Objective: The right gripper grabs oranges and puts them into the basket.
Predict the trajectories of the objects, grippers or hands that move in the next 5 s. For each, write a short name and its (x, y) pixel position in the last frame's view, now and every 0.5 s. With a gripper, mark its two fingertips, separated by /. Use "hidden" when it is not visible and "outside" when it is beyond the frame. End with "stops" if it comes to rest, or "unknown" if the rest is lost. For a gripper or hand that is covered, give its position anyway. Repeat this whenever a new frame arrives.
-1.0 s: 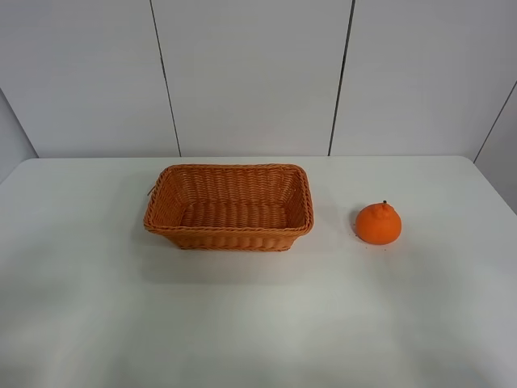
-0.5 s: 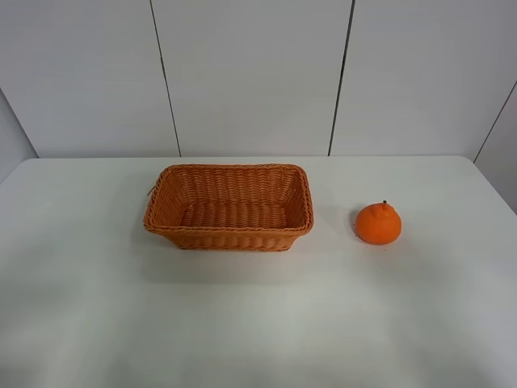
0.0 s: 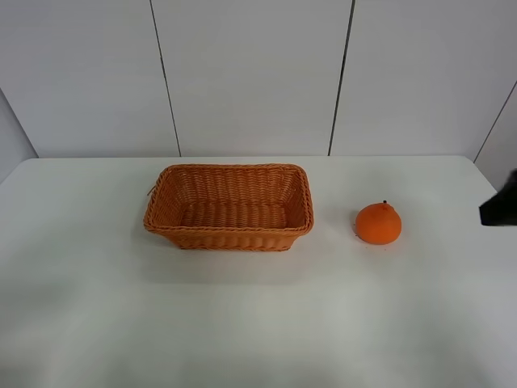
orange with stem: (378, 223) (378, 223) (378, 223) (378, 223) (378, 223) (377, 224) (376, 226) (379, 221) (391, 149) (316, 129) (261, 170)
black robot gripper: (483, 224)/(515, 222) (447, 219)/(485, 217) (410, 214)/(454, 212) (374, 209)/(422, 206) (363, 212)/(409, 207) (359, 220)/(404, 215) (357, 230)/(401, 226) (370, 224)/(397, 215) (382, 152)/(407, 140) (307, 132)/(330, 117) (249, 175)/(275, 160)

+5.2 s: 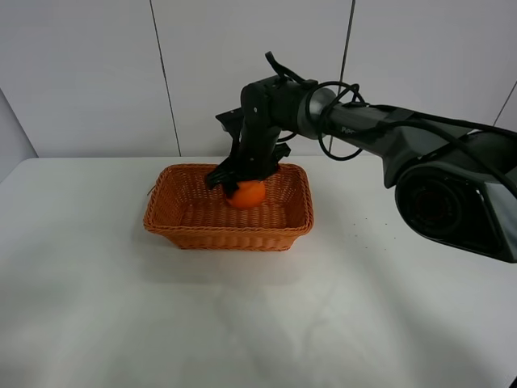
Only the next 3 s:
orange with stem: (245, 191) (242, 204) stops
black robot gripper: (229, 196)/(258, 182) (229, 195)/(271, 175) (283, 147)/(329, 134) (371, 133)/(417, 130) (400, 138)/(450, 138) (446, 238)/(493, 236) (477, 322)/(515, 320)

